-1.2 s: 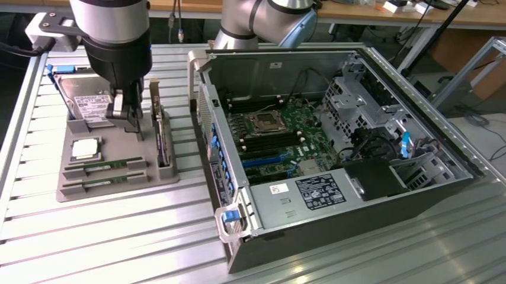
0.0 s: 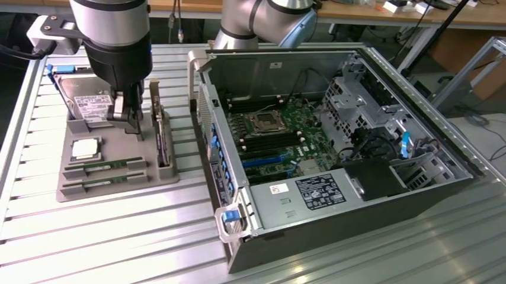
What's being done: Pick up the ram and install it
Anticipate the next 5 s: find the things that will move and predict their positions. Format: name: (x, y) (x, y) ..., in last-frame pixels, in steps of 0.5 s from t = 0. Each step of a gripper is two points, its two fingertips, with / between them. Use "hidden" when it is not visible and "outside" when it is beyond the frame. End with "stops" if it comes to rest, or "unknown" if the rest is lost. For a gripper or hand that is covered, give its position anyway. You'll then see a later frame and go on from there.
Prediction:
gripper: (136, 118)/(133, 130) (136, 119)/(133, 131) (136, 120)/(134, 132) (136, 120)/(134, 132) (136, 121)/(134, 133) (136, 122)/(134, 134) (136, 122)/(134, 134) (132, 124)/(133, 136) (129, 131)/(130, 143) (125, 132)/(126, 144) (123, 133)/(124, 145)

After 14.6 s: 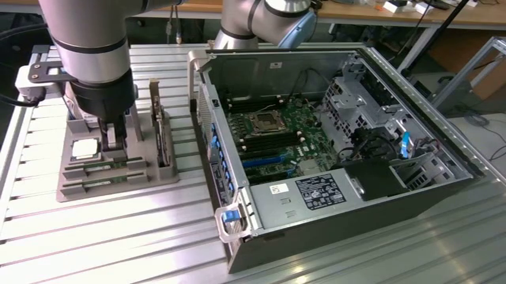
gripper: (120, 147)/(121, 159) (120, 148)/(120, 160) (119, 148)/(120, 160) (119, 149)/(120, 161) (118, 150)/(118, 162) (113, 155)/(114, 167) (111, 160)/(111, 172) (109, 163)/(109, 175) (109, 166)/(110, 178) (109, 168)/(109, 180) (109, 170)/(110, 182)

